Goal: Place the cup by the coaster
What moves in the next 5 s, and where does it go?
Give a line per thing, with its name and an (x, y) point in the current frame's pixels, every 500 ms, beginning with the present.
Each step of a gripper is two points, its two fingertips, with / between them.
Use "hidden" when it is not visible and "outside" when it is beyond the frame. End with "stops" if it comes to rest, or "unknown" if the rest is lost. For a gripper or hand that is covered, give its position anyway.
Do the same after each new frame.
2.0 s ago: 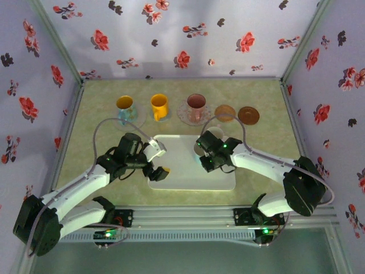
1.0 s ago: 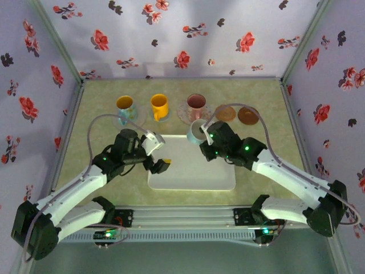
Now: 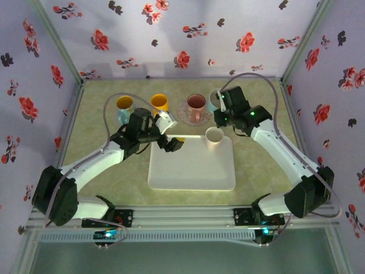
light blue mug with white interior: (217, 102) (221, 103) (225, 105) (226, 106) stops
robot's left gripper: (174, 122)/(184, 139) (178, 117)/(188, 133) (179, 116)/(188, 132) (179, 116)/(188, 132) (178, 115)/(188, 130) (178, 117)/(187, 132) (178, 117)/(187, 132) (177, 115)/(187, 130) (174, 118)/(184, 134) stops
robot's right gripper: (219, 116)/(222, 115) (227, 113)/(229, 113) (226, 115)/(229, 115) (226, 114)/(228, 113) (226, 115)/(228, 114) (226, 115)/(230, 114) (225, 115)/(232, 114) (225, 111)/(236, 111) (221, 112)/(241, 113) (209, 122)/(228, 124) (202, 123)/(220, 125)

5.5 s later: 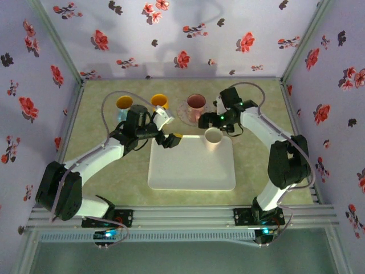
robot's right gripper: (201, 127)/(218, 129) (202, 134)/(220, 138) (204, 134)/(222, 137) (204, 127)/(221, 131) (203, 128)/(220, 131) (204, 128)/(221, 131) (203, 124)/(221, 127) (202, 127)/(219, 129) (202, 129)/(219, 131) (204, 132)/(221, 135) (204, 140)/(222, 143)

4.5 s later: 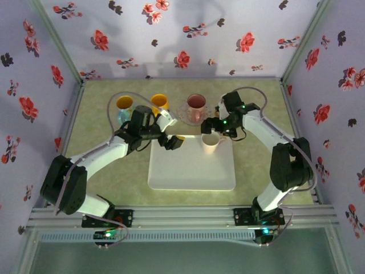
pinkish white mug: (212, 142) (212, 144) (212, 144) (212, 144) (212, 144) (212, 144) (212, 144) (213, 143) (214, 143) (214, 139) (216, 132)
robot's left gripper: (175, 123)/(184, 138) (175, 122)/(185, 138) (176, 122)/(185, 138) (174, 128)/(183, 145) (172, 137)/(180, 155) (171, 142)/(179, 160) (170, 144)/(179, 161) (171, 143)/(179, 160) (171, 144)/(180, 161) (172, 141)/(180, 159) (175, 130)/(184, 148)
robot's right gripper: (204, 132)/(221, 135) (204, 140)/(222, 143) (203, 144)/(221, 147) (209, 147)/(228, 146) (211, 155)/(226, 153) (212, 155)/(223, 153) (213, 154)/(220, 152) (214, 156)/(219, 155) (215, 155)/(218, 155) (215, 155)/(218, 154) (216, 145)/(219, 144)

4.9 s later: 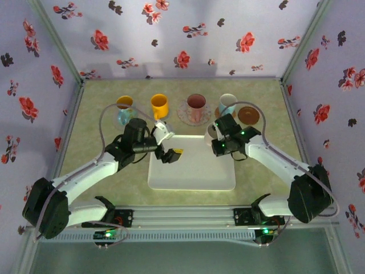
pinkish white mug: (214, 135) (224, 118) (239, 114) (247, 113) (249, 111) (252, 108) stops
robot's left gripper: (174, 133)/(183, 151) (179, 118)/(188, 137) (190, 113)/(198, 131) (195, 112)/(202, 130) (195, 115)/(202, 132) (196, 118)/(203, 135) stops
robot's right gripper: (216, 149)/(219, 148) (225, 133)/(228, 133) (239, 127)/(242, 127) (247, 129)/(250, 129) (247, 124)/(251, 125) (251, 121)/(254, 121) (250, 118)/(253, 118) (251, 115)/(254, 115) (250, 117)/(253, 118) stops

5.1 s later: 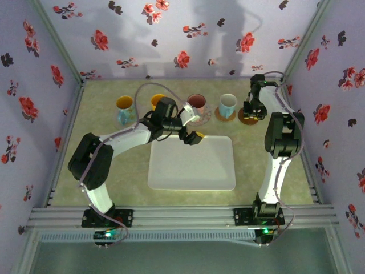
robot's left gripper: (198, 119)/(204, 136) (199, 119)/(205, 136) (193, 98)/(204, 116) (153, 94)/(172, 110) (122, 119)/(143, 126) (105, 129)/(126, 131) (102, 128)/(123, 128) (101, 129)/(121, 128) (101, 126)/(120, 125) stops
robot's right gripper: (247, 118)/(254, 118) (246, 115)/(257, 116) (246, 100)/(267, 103) (244, 103)/(266, 107) (248, 124)/(269, 129) (253, 130)/(274, 137) (250, 130)/(269, 135) (244, 127)/(263, 131) (246, 124)/(265, 128) stops

